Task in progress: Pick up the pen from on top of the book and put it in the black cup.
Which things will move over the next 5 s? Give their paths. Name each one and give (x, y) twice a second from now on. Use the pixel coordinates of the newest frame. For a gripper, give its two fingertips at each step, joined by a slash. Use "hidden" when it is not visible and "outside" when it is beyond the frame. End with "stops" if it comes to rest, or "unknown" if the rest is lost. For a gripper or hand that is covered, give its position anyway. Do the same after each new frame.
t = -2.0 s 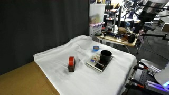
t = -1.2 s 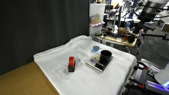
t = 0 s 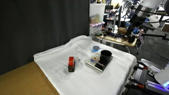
gripper: (126, 33)/(124, 38) (125, 33)/(123, 38) (119, 35)/(117, 39) (116, 38)/(114, 43) (116, 39)/(115, 44) (115, 42)/(114, 47) (110, 46)/(109, 51) (109, 48)/(108, 53) (109, 48)/(107, 53) (104, 51)/(102, 55) (103, 51)/(101, 56)

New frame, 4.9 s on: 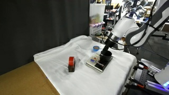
gripper: (103, 51)/(101, 56) (103, 51)/(101, 56) (105, 55)/(103, 60) (105, 58)/(103, 64) (105, 61)/(103, 66) (104, 61)/(102, 66) (105, 62)/(103, 67) (105, 62)/(103, 68) (105, 62)/(103, 68) (106, 64)/(104, 70) (105, 64)/(103, 70)

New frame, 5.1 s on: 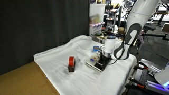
gripper: (105, 64)/(103, 70) (105, 64)/(103, 70) (104, 62)/(102, 67) (104, 62)/(102, 67) (104, 62)/(102, 67) (104, 62)/(102, 67) (103, 63)/(102, 67) (102, 64)/(102, 66) (102, 64)/(102, 65) (102, 64)/(102, 65) (103, 62)/(103, 63)

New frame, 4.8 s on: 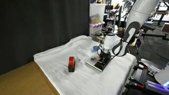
pen with blue cap: (97, 61) (97, 61) (95, 59) (93, 57) (92, 57) (92, 56) (92, 56) (91, 56) (91, 55) stops
gripper: (103, 63)/(102, 64) (103, 62)/(102, 63) (101, 62)/(101, 63) (98, 59)/(98, 60) (98, 58)/(98, 58) (98, 58)/(97, 59) (97, 58)/(97, 59) (97, 58)/(97, 59) (97, 57)/(96, 58) (96, 55)/(96, 56) (96, 56)/(95, 57)

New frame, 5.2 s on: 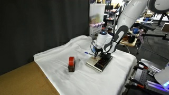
pen with blue cap: (91, 54) (90, 52) (91, 50) (92, 49) (93, 49) (92, 48) (91, 46) (91, 45) (91, 45) (90, 42) (90, 40)
gripper: (95, 56)/(95, 56) (95, 53)/(95, 54) (96, 51)/(95, 52) (98, 52)/(98, 53) (98, 52)/(98, 52) (97, 50)/(97, 51) (96, 48)/(95, 48) (96, 47)/(95, 48) (96, 47)/(95, 48) (96, 47)/(95, 48) (94, 42)/(94, 43)

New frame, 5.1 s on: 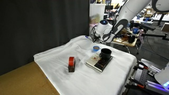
pen with blue cap: (90, 39) (89, 36) (89, 34) (88, 31) (88, 28) (89, 23) (89, 24) (91, 27) (91, 26) (91, 25) (93, 25)
gripper: (94, 41)/(94, 42) (92, 36)/(92, 37) (92, 33)/(91, 34) (92, 33)/(91, 34) (92, 31)/(91, 31) (94, 26)/(93, 27) (94, 26)/(93, 27) (95, 31)/(95, 31) (95, 29)/(94, 30) (96, 28)/(95, 29) (99, 28)/(98, 29)

